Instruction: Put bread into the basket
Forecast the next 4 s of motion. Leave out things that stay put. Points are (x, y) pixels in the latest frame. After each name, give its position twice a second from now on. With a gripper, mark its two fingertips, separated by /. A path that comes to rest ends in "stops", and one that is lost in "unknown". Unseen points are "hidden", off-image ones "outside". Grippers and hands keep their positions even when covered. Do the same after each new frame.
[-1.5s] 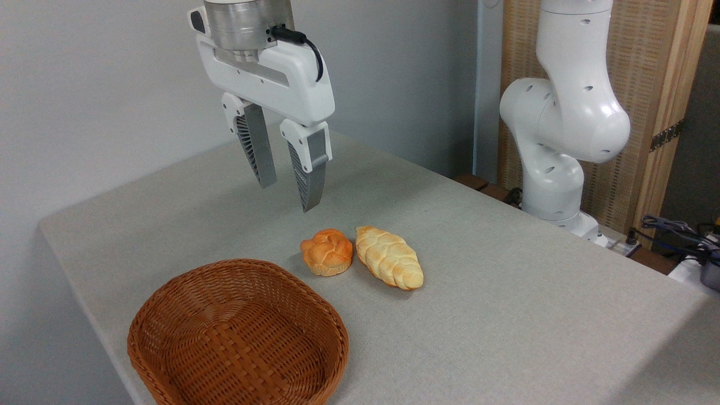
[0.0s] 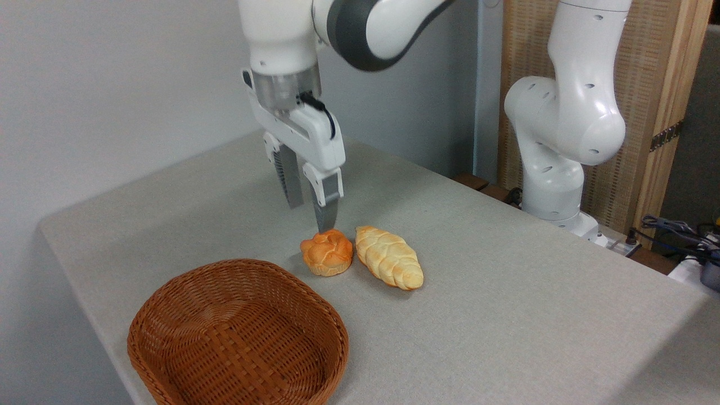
round orange bread roll: (326, 252) (326, 254) (326, 254) (317, 250) (270, 228) (227, 277) (217, 296) (209, 295) (209, 295)
robot gripper: (296, 206)/(326, 232) (304, 228)/(330, 253) (312, 242)/(327, 258) (304, 237)/(317, 249) (258, 211)/(272, 223) (214, 252)/(231, 265) (220, 244)/(246, 262) (249, 211)/(288, 233) (266, 198)/(306, 223)

